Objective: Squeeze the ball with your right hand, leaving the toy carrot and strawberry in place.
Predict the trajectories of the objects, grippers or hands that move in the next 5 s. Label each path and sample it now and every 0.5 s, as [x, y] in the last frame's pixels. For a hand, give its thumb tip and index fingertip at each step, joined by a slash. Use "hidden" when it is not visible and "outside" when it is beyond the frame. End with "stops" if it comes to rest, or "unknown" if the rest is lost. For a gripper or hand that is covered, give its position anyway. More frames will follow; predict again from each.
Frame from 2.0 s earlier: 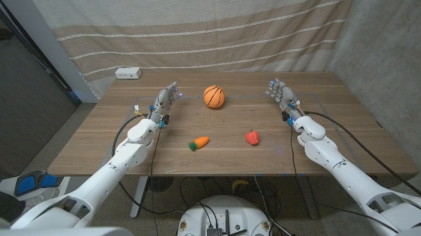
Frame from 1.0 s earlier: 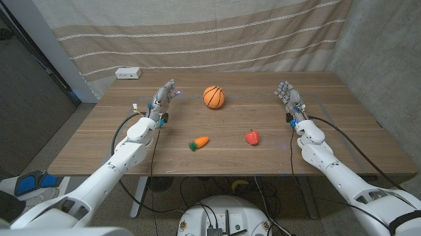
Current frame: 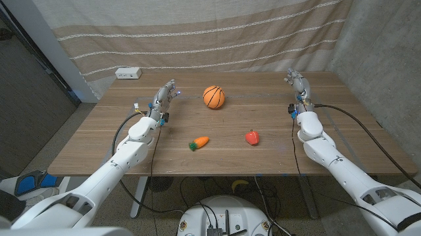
right robot hand: [285, 79]/[289, 70] [286, 72]/[289, 62] [285, 63]/[288, 56] [281, 57]/[285, 53] [276, 56]/[281, 50] [270, 55]/[276, 49] [263, 55]/[269, 47] [257, 55]/[261, 47] [250, 55]/[253, 47] [244, 55]/[246, 47] [238, 56]/[240, 48]

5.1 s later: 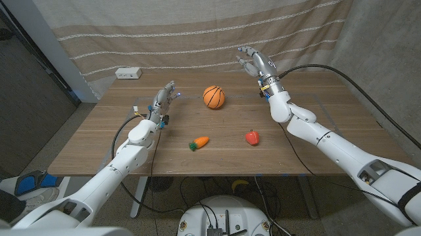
right robot hand: [237, 56]/[239, 49] [231, 59]/[232, 51] [224, 61]/[226, 54] [220, 64]/[220, 56] [216, 65]/[216, 58] [213, 68]/[213, 60] [210, 70]/[209, 63] [206, 73]/[206, 65] [203, 78]/[205, 66] [201, 82]/[204, 68] [201, 86]/[204, 70]

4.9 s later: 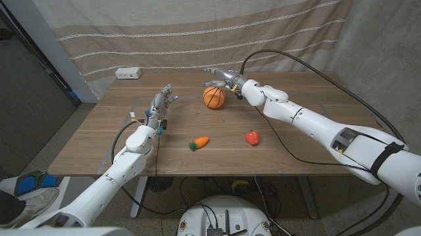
orange toy basketball: [214, 97] [214, 97] [214, 97] [214, 97] [214, 98] [215, 98] [216, 99] [216, 99] [217, 97] [219, 91] [223, 85]
right robot hand: [201, 85]/[204, 69] [201, 89]/[203, 73] [201, 93]/[202, 77] [202, 97]/[202, 81] [205, 102]/[204, 84] [208, 105]/[206, 84] [209, 106]/[207, 86] [210, 107]/[208, 87] [211, 105]/[209, 86] [212, 100]/[210, 80] [215, 93]/[216, 73]

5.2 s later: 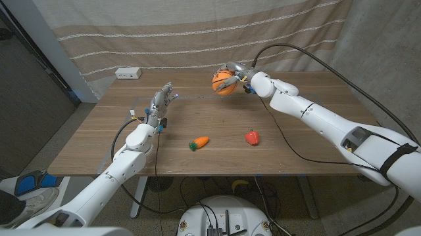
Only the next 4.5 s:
orange toy basketball: [224, 83] [229, 80] [235, 77] [242, 74] [250, 73] [258, 73] [266, 75] [273, 76] [279, 77] [283, 77]
right robot hand: [216, 90]/[218, 70] [220, 87]/[223, 67] [225, 82]/[230, 64] [233, 78]/[239, 61] [242, 74]/[250, 59] [249, 73]/[260, 60] [258, 72]/[271, 62] [266, 71]/[280, 63] [273, 71]/[287, 65] [278, 71]/[293, 67]

